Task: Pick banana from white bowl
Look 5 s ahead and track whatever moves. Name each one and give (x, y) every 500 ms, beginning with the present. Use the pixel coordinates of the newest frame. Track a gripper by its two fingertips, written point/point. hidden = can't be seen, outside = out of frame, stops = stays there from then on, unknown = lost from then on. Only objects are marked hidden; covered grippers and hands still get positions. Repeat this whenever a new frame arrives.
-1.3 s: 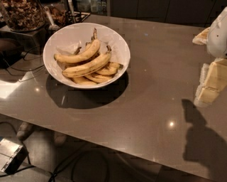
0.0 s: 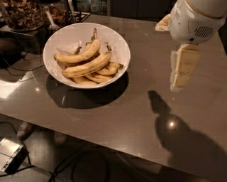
robot gripper: (175, 90)/(156, 29) (165, 87)/(146, 27) (145, 81)/(124, 26) (133, 76)/(112, 31) (121, 71)/(101, 37) (112, 68)/(93, 43) (106, 68)/(89, 46) (102, 69)/(87, 51) (101, 71)/(88, 56) (101, 73)/(88, 59) (100, 75)/(89, 62)

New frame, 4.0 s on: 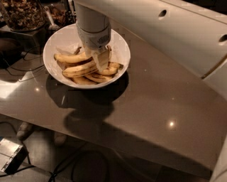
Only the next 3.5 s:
yellow banana: (89, 67) (89, 67) (89, 68) (89, 69) (89, 70) (98, 69) (103, 68) (106, 67)
robot gripper: (101, 71)/(88, 56) (101, 73)/(88, 59) (100, 75)/(89, 62) (98, 76)/(90, 65) (98, 76)/(91, 65) (108, 77)/(100, 64) (114, 77)/(107, 63) (117, 77)/(111, 62)

